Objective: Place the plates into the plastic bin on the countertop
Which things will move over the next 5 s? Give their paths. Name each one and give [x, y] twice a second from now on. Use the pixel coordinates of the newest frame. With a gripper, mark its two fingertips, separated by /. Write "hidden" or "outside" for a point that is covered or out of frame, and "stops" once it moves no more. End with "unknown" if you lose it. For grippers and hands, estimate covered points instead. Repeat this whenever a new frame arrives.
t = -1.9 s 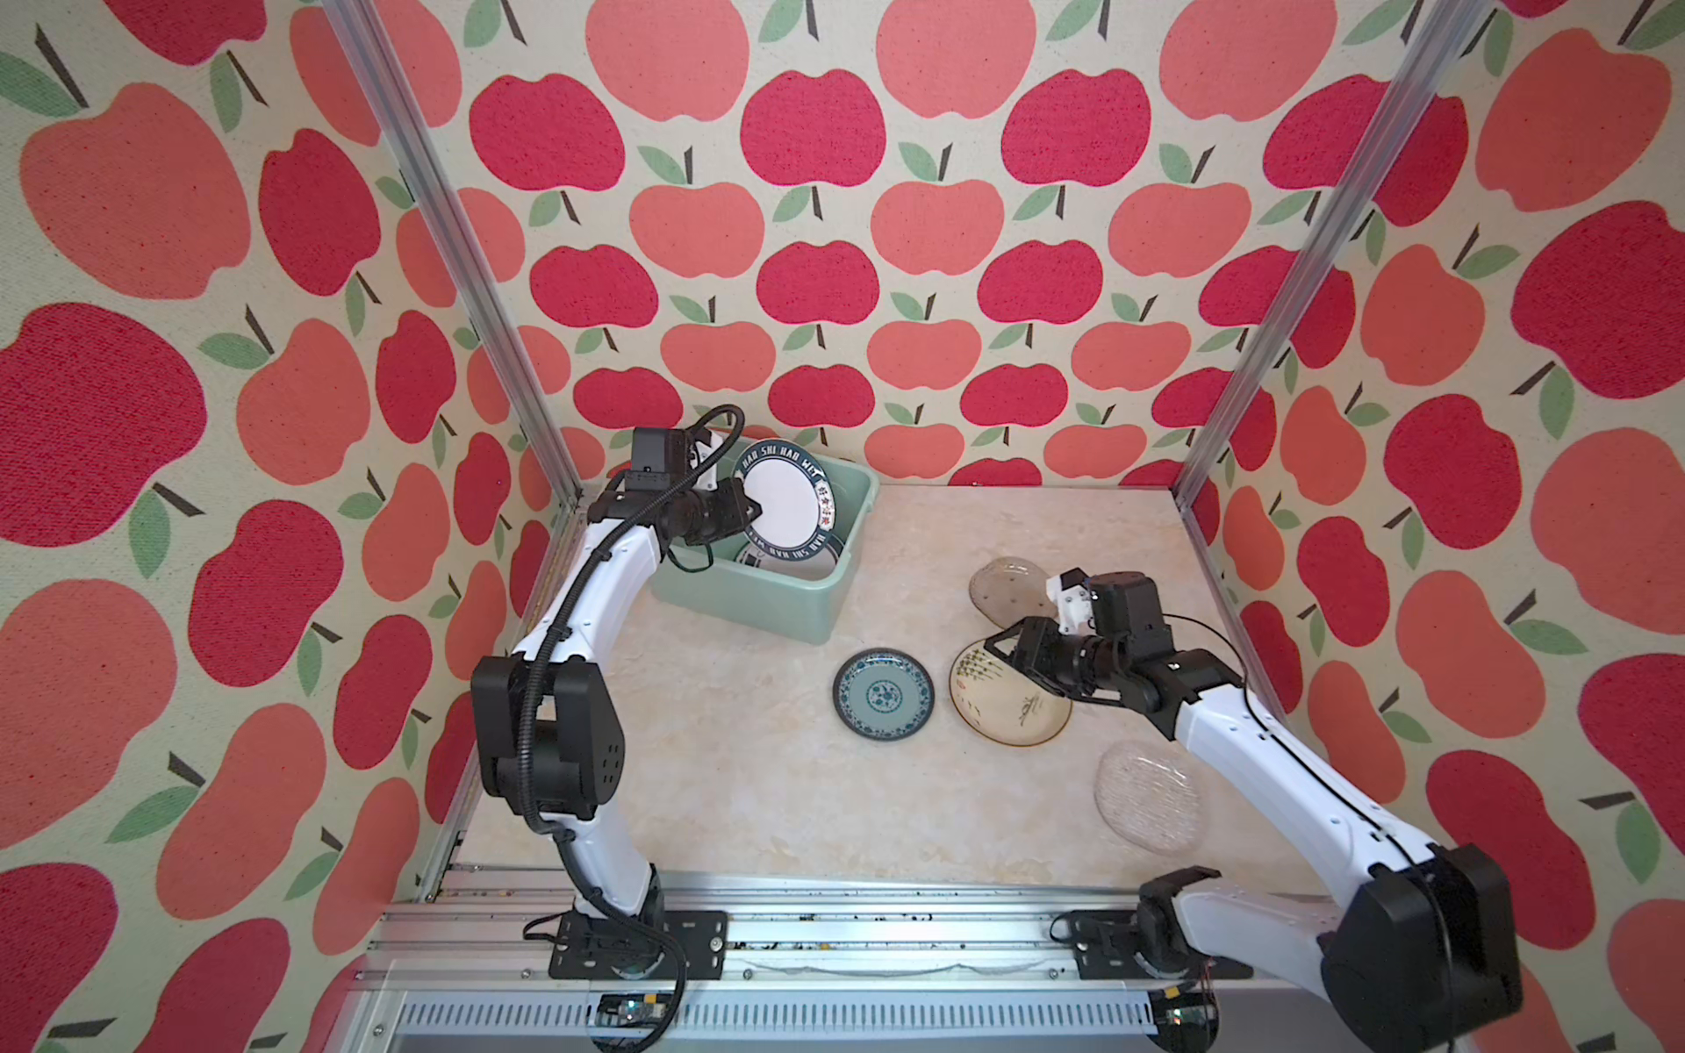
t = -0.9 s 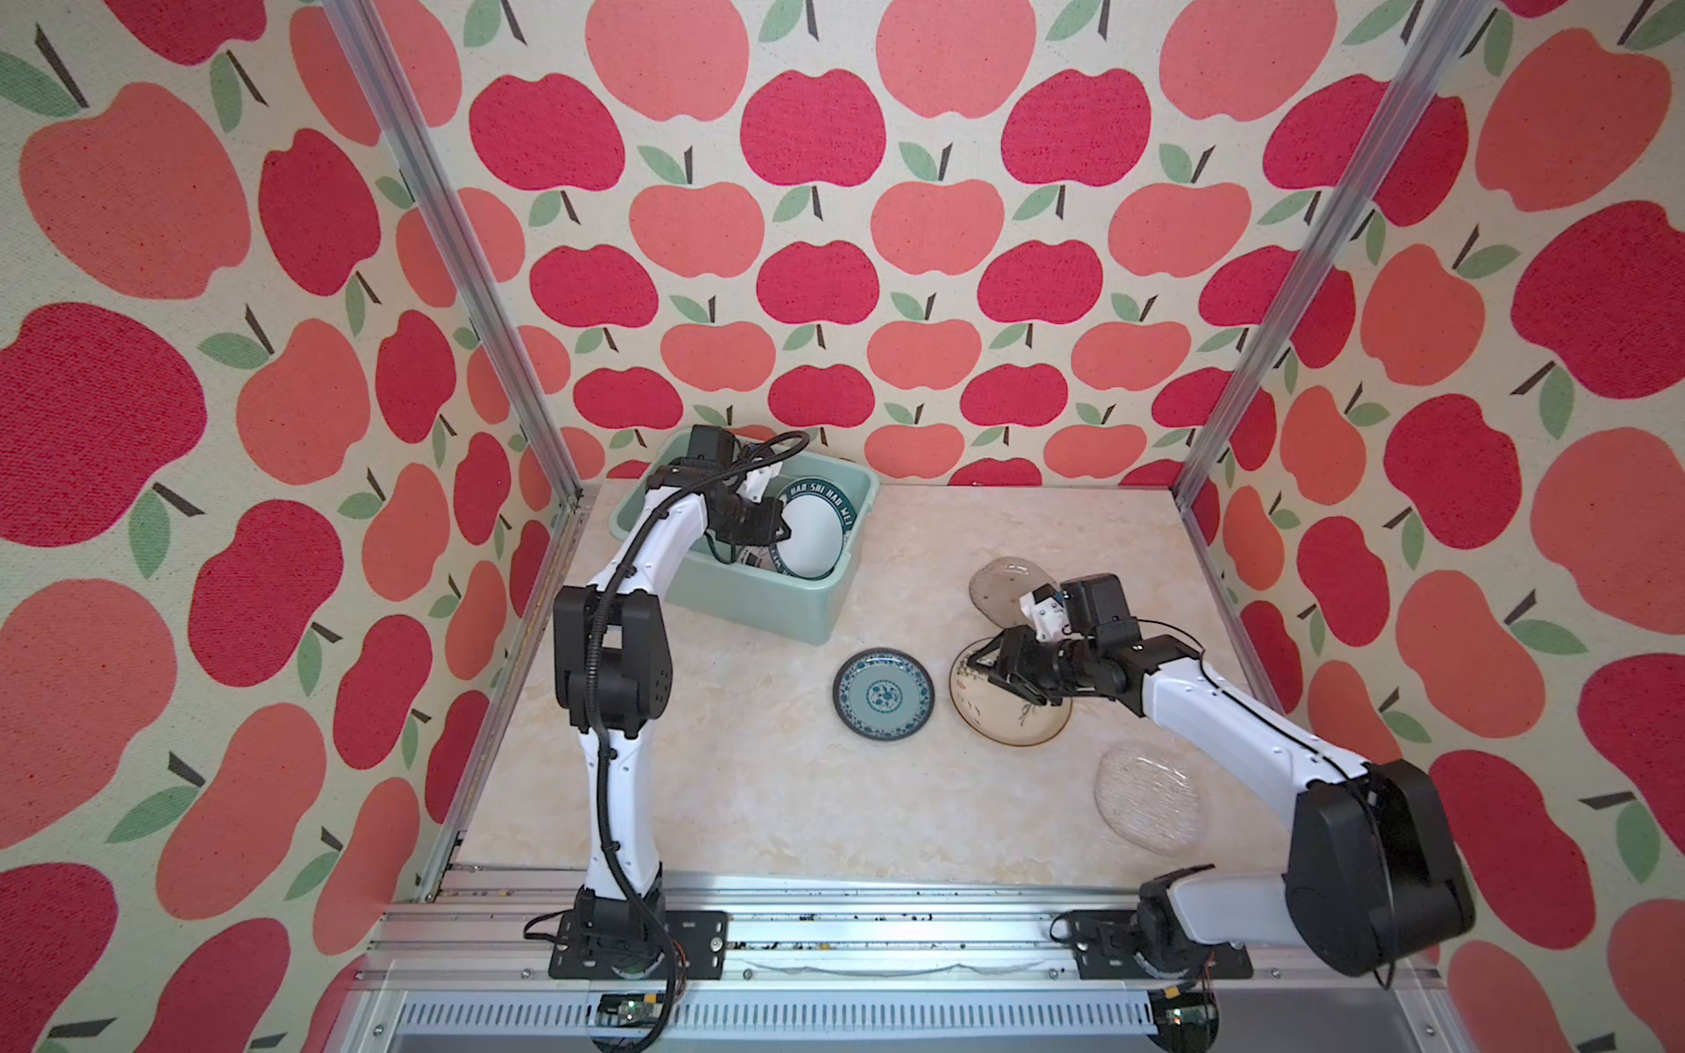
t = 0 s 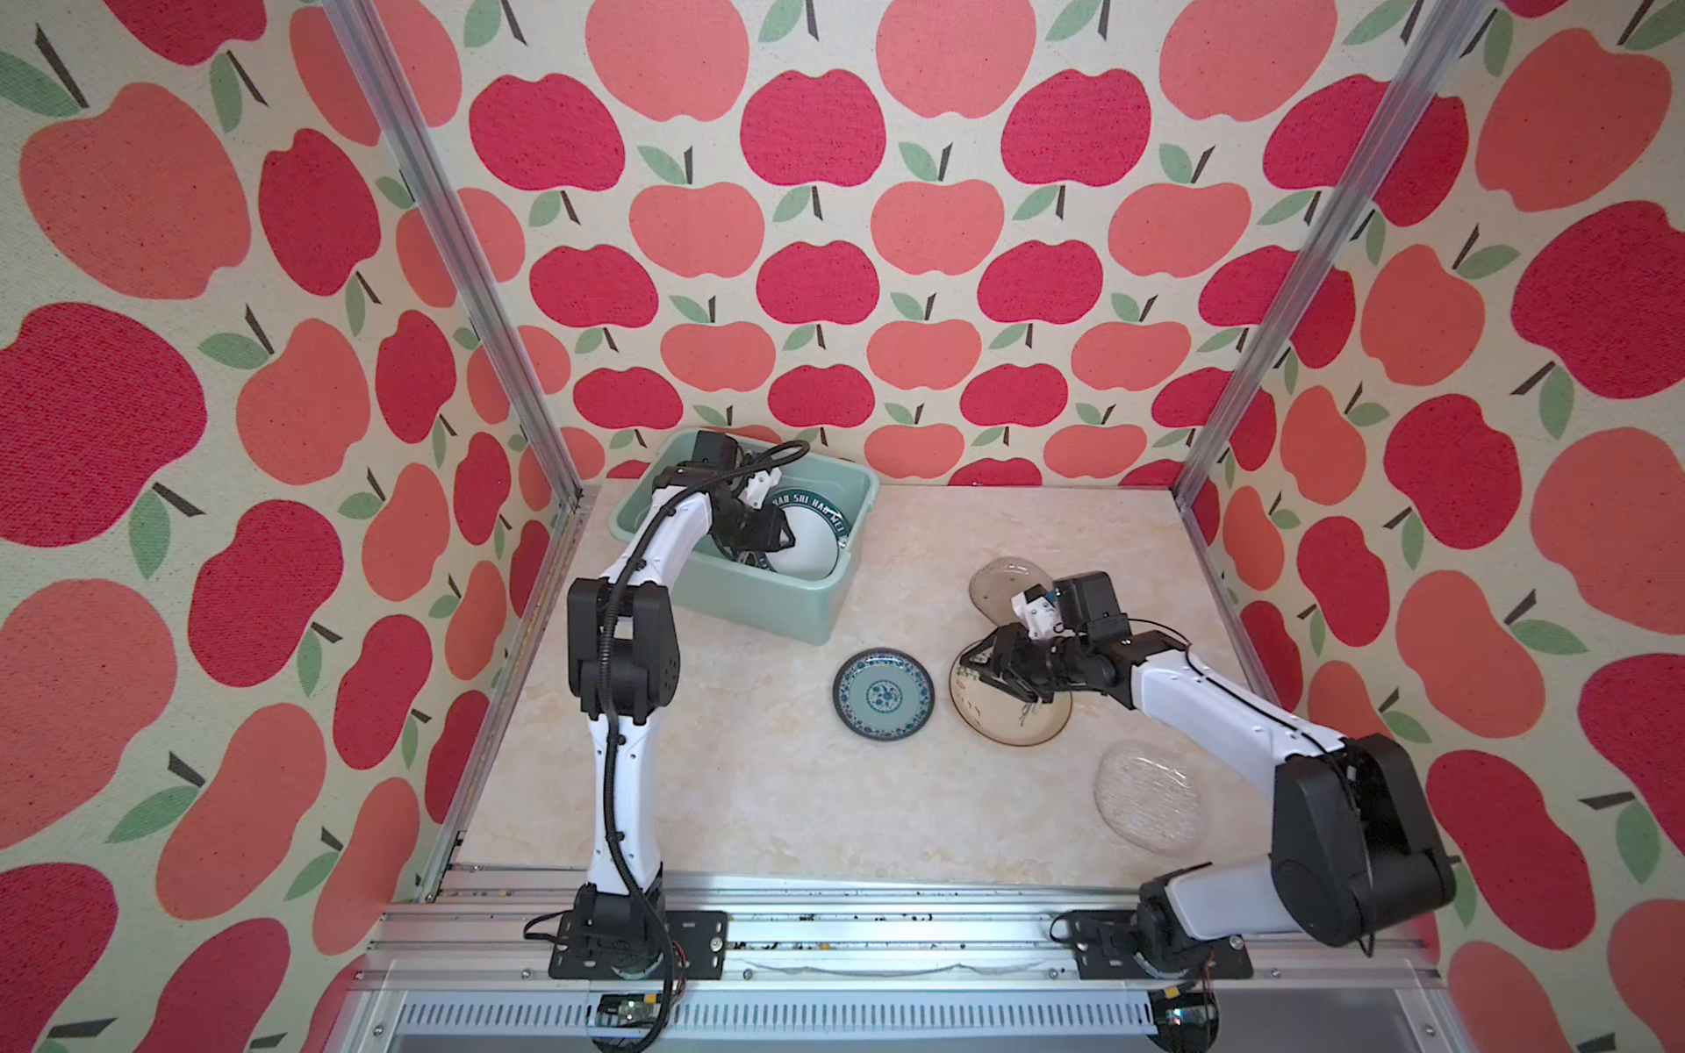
left gripper: [795, 545]/[790, 537] [795, 550]/[790, 542] [795, 557]/[792, 544] [795, 563]/[794, 541] [777, 537]/[773, 507] [776, 519]/[771, 480] [877, 583]/[879, 540] [960, 663]/[966, 631] [966, 671]/[1006, 661] [969, 677]/[1008, 674] [969, 679]/[1008, 679]
right gripper: [958, 658]/[982, 679] [956, 655]/[979, 677] [952, 650]/[976, 671] [951, 646]/[974, 667] [981, 638]/[1008, 661] [1020, 632]/[1053, 656] [1055, 648]/[1093, 673] [1061, 675]/[1099, 705] [1053, 679]/[1085, 711] stops

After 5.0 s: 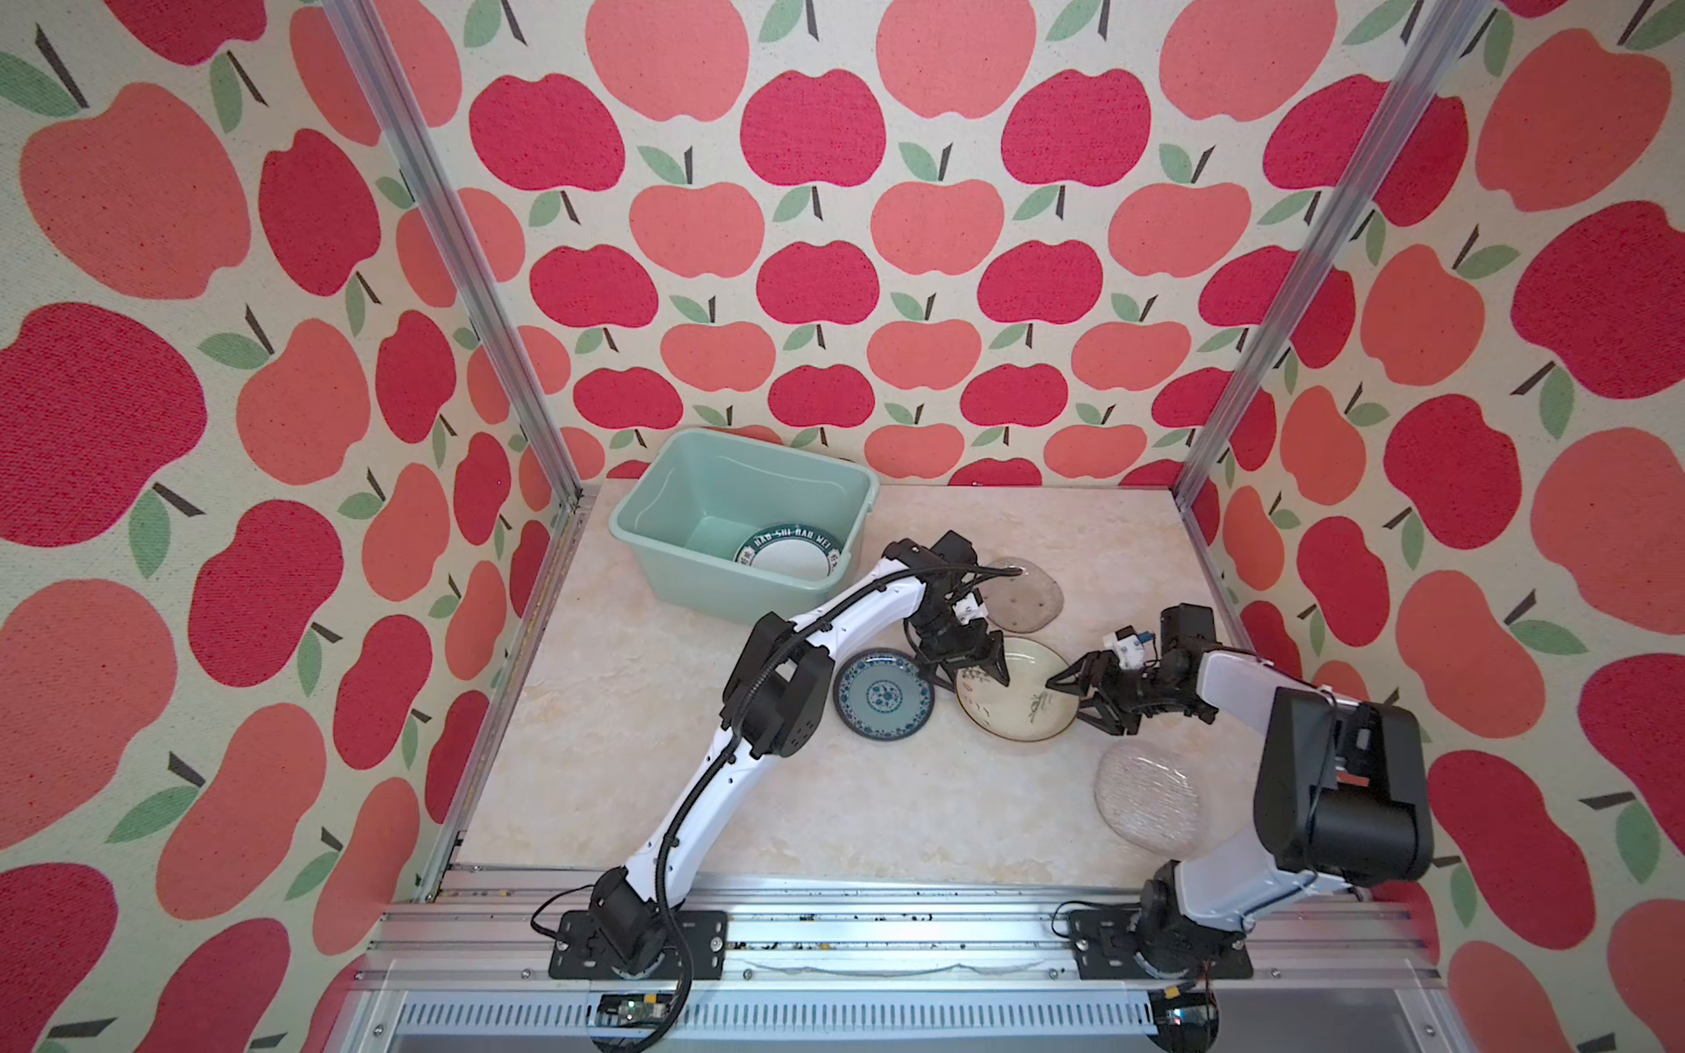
cream plate with plant motif: [1016, 687] [1008, 682] [1014, 678] [1021, 661] [1015, 637] [1005, 627] [991, 620] [932, 575] [872, 531] [814, 494] [776, 496]
left gripper: [969, 679]/[1008, 679] [958, 684]/[1003, 682] [966, 673]/[1009, 674] [983, 639]/[997, 611] [982, 629]/[974, 589] [977, 636]/[971, 615] [965, 626]/[962, 615] [907, 583]/[904, 572] [849, 540]/[845, 529] [794, 504]/[788, 494] [758, 504]/[752, 496]
right gripper: [1045, 684]/[1077, 713] [1050, 692]/[1066, 706] [1056, 698]/[1066, 706] [1063, 686]/[1071, 693] [1054, 663]/[1062, 673] [1043, 654]/[1051, 663] [1039, 655]/[1048, 664] [1036, 651]/[1050, 665] [1032, 648]/[1052, 667] [1024, 649]/[1048, 672] [998, 667]/[1022, 687]

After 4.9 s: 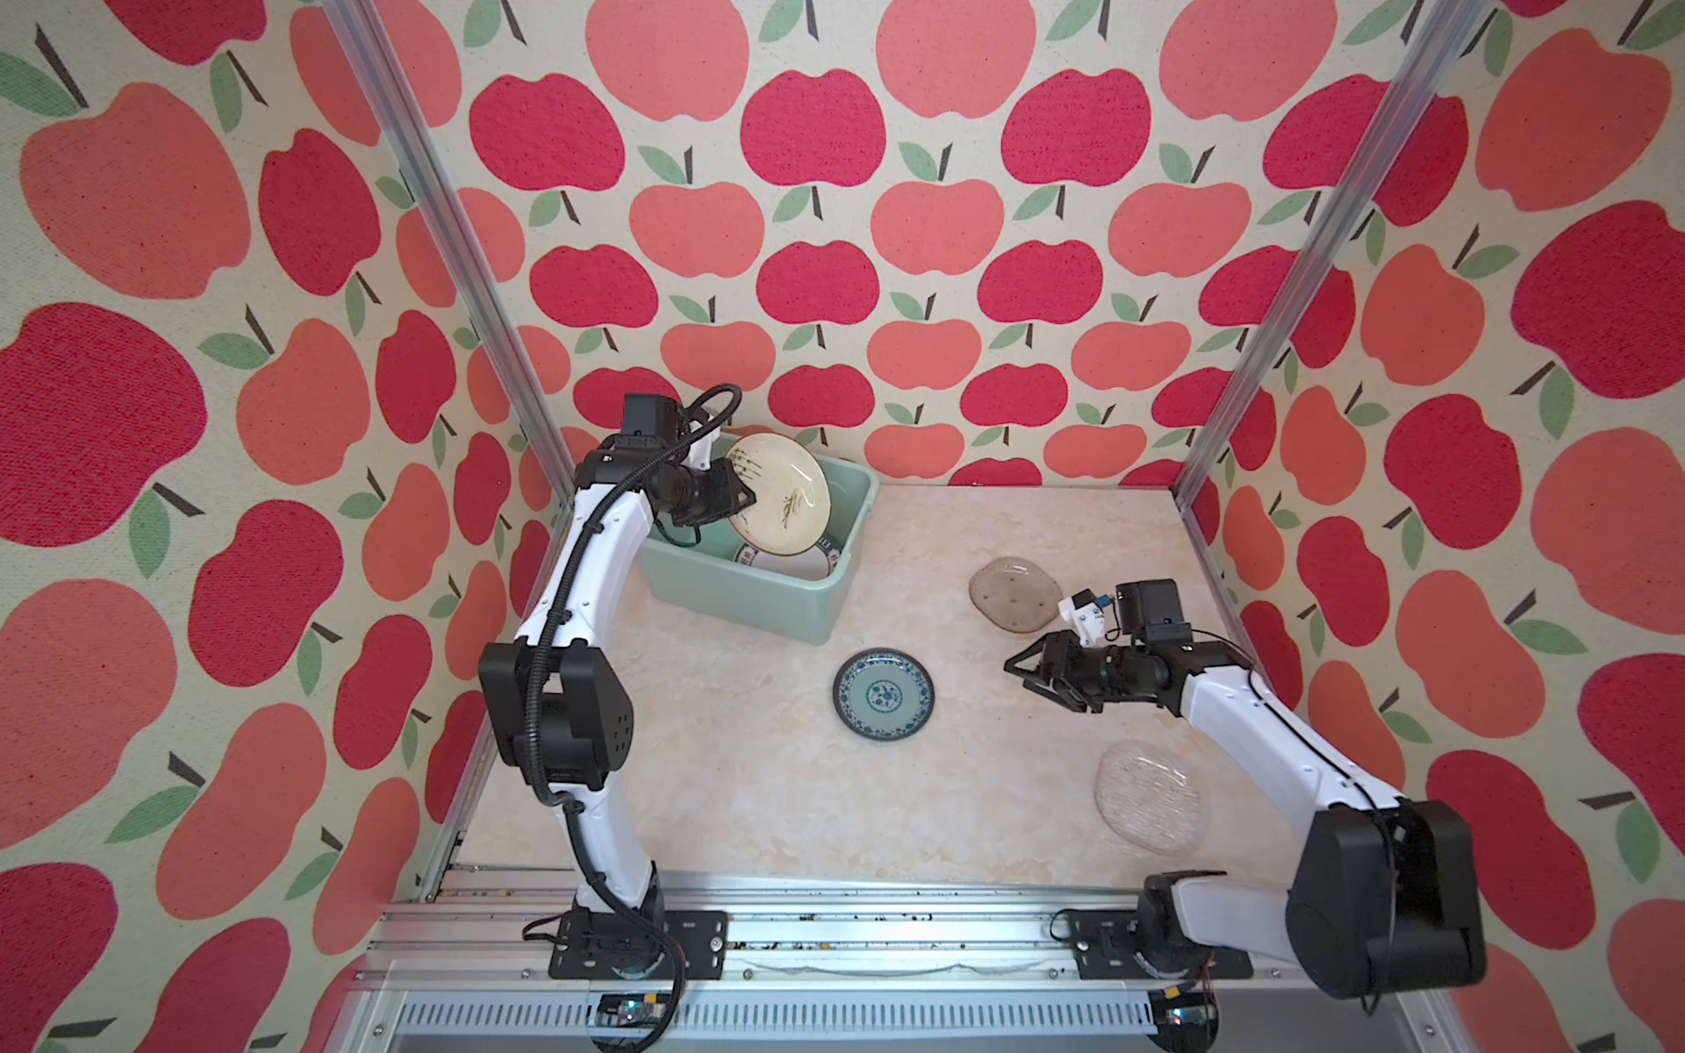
cream plate with plant motif: [774, 492] [785, 513] [790, 529] [795, 534] [795, 537] [793, 539] [791, 541] stops
left gripper: [756, 500]/[750, 492] [766, 519]/[761, 511] [774, 537]/[769, 529] [785, 545]/[779, 537] [785, 548]/[779, 540] [786, 543]/[781, 535] [787, 541]/[782, 533] [790, 545]/[784, 532] [796, 549]/[788, 524] [791, 534]/[781, 500] [783, 516]/[772, 484]
right gripper: [1003, 666]/[1027, 687] [979, 669]/[1001, 687] [974, 671]/[993, 690] [972, 671]/[990, 690] [972, 674]/[990, 692] [970, 674]/[988, 692] [969, 674]/[987, 692] [968, 673]/[986, 691] [964, 671]/[983, 690] [964, 671]/[985, 691] [981, 654]/[1006, 673]

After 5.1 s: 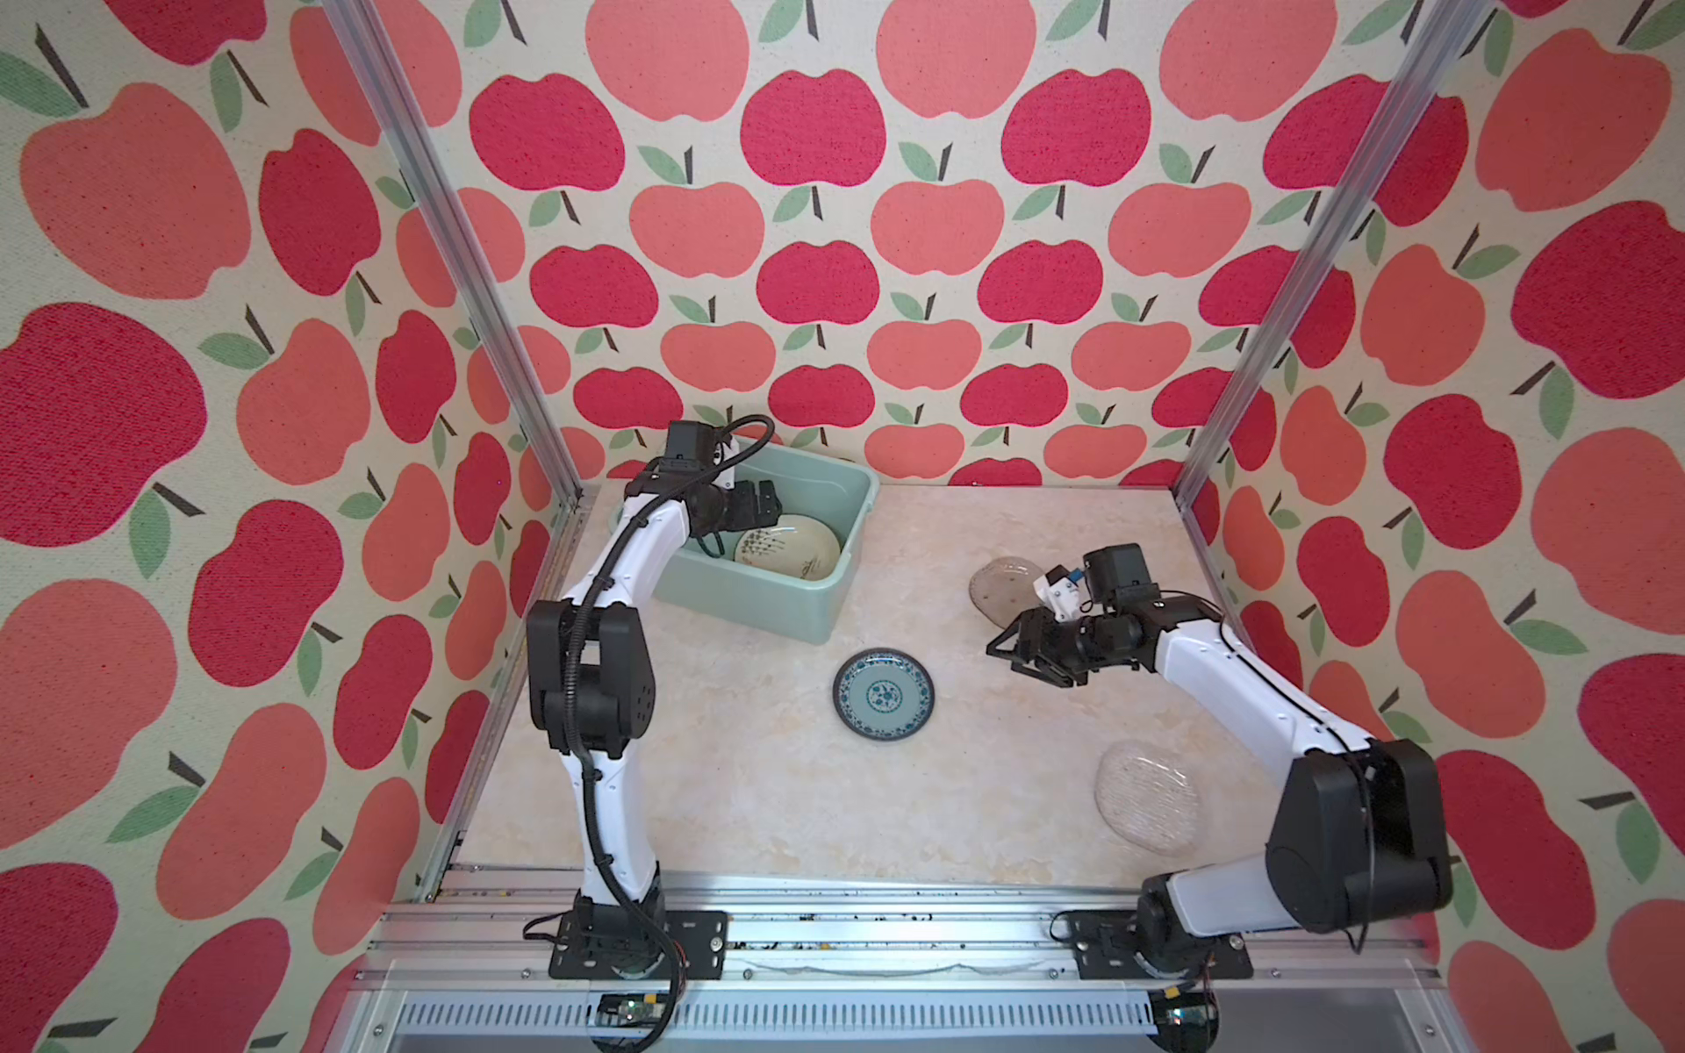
left gripper: [782, 513]/[771, 482] [734, 508]/[737, 461] [756, 662]/[785, 621] [781, 724]/[822, 674] [819, 716]/[853, 674] [824, 716]/[856, 682] [827, 716]/[856, 682] [827, 714]/[856, 682] [818, 705]/[848, 672] [816, 692]/[837, 664] [832, 679]/[836, 662]
right gripper: [985, 650]/[1011, 669] [1014, 629]/[1037, 653] [978, 638]/[1006, 658] [932, 655]/[958, 670] [911, 653]/[935, 666] [903, 661]/[927, 674] [900, 663]/[919, 674] [899, 667]/[912, 676] [906, 670]/[916, 678] [914, 667]/[921, 675] [911, 656]/[921, 666]

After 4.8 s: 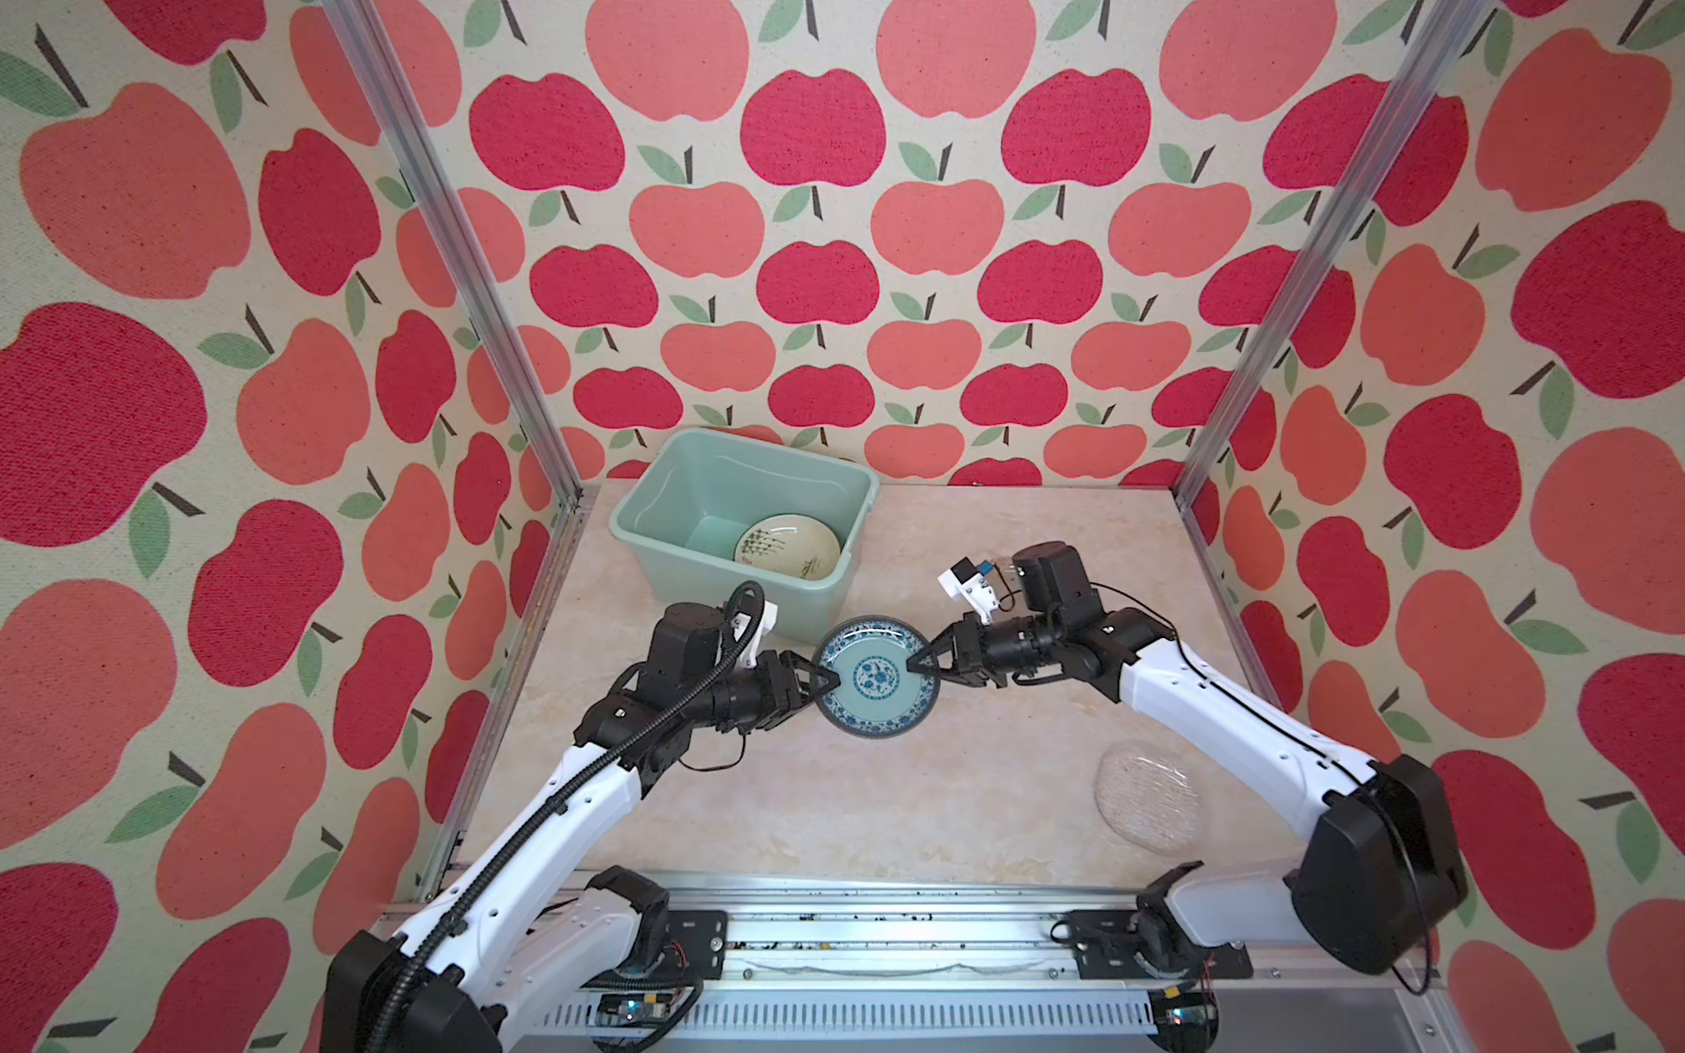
small blue patterned plate: [874, 677] [868, 644] [862, 612] [823, 532] [784, 490] [785, 515] [799, 532] [801, 539] [796, 544] stops
left gripper: [832, 692]/[837, 674] [833, 659]/[835, 645] [834, 626]/[833, 615] [800, 545]/[798, 536] [766, 495]/[762, 486] [769, 515]/[764, 508] [783, 532]/[778, 524] [789, 537]/[784, 529] stops
right gripper: [906, 661]/[914, 669] [920, 650]/[932, 662] [934, 638]/[950, 654] [958, 642]/[977, 661] [971, 669]/[989, 686] [966, 689]/[984, 704] stops

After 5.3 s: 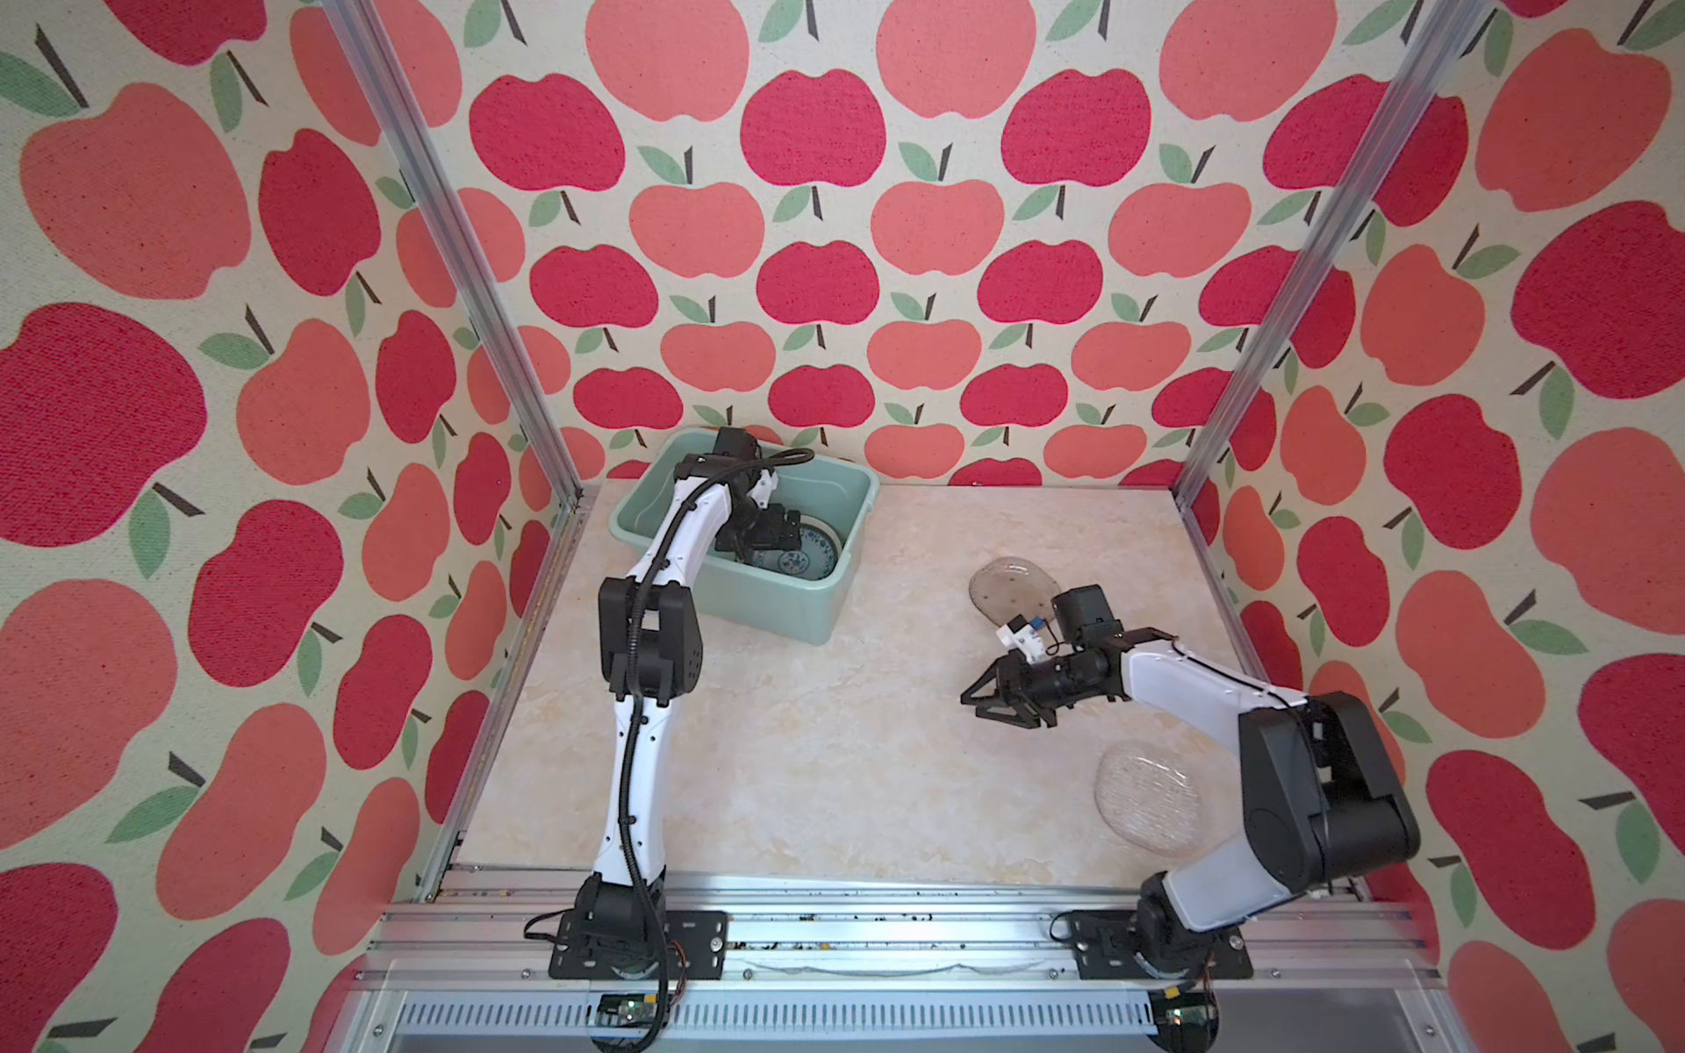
clear glass plate: [1148, 795] [1148, 795] [1148, 795] [1148, 795] [1148, 796] [1152, 801] [1158, 803] [1118, 761] [1062, 705] [1029, 634] [1027, 595]
left gripper: [800, 548]/[800, 516] [787, 505]/[787, 466] [805, 543]/[811, 502] [980, 689]/[1001, 651] [1013, 699]/[999, 654] [989, 692]/[970, 648] [985, 691]/[962, 646] [977, 685]/[973, 643] [965, 679]/[989, 641] [964, 705]/[1010, 659] [987, 742]/[1037, 682]
right gripper: [958, 698]/[974, 713] [977, 674]/[1003, 690] [1037, 648]/[1070, 667] [1103, 695]/[1147, 721] [1088, 767]/[1139, 787] [1092, 778]/[1131, 786] [1104, 784]/[1122, 782] [1076, 737]/[1088, 738] [1035, 673]/[1046, 679] [1018, 600]/[1028, 611] [1029, 561]/[1037, 571]

